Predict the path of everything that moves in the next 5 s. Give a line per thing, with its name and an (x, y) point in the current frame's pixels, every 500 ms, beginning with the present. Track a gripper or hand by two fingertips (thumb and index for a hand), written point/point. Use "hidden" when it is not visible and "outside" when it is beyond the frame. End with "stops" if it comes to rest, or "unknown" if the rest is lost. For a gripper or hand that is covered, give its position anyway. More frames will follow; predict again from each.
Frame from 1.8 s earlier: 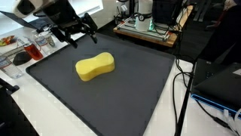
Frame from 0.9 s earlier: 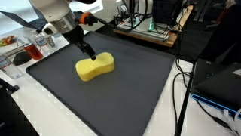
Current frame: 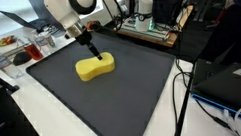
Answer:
yellow sponge: (95, 66) (95, 66) (97, 66) (90, 49) (84, 32) (78, 15) (75, 5) (74, 0) (74, 0) (103, 28) (115, 40)
gripper: (97, 54)/(101, 59) (101, 59)/(106, 61) (103, 59)/(106, 60) (107, 54)/(107, 54) (97, 35)/(97, 35) (88, 9)/(89, 10) outside outside outside outside outside

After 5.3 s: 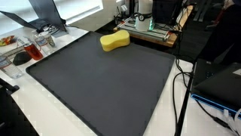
gripper: outside outside/(114, 2) (108, 9)/(124, 13) (115, 17)/(129, 23) (119, 18)/(132, 24) (123, 14)/(135, 20) (119, 14)/(130, 17) (109, 15)/(119, 14) (106, 17)/(114, 13) (104, 18)/(112, 14) (99, 23)/(106, 18)

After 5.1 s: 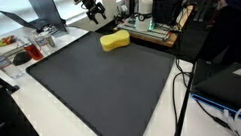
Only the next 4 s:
human hand: (218, 7)/(219, 10) (218, 5)/(221, 10) (229, 10)/(234, 17) outside outside outside outside outside outside
gripper: (98, 23)/(105, 19) (92, 28)/(100, 24) (89, 33)/(98, 28) (88, 35)/(97, 29) (90, 36)/(100, 30) (92, 36)/(105, 31) (96, 33)/(110, 32) (104, 28)/(118, 29) (106, 19)/(118, 21)

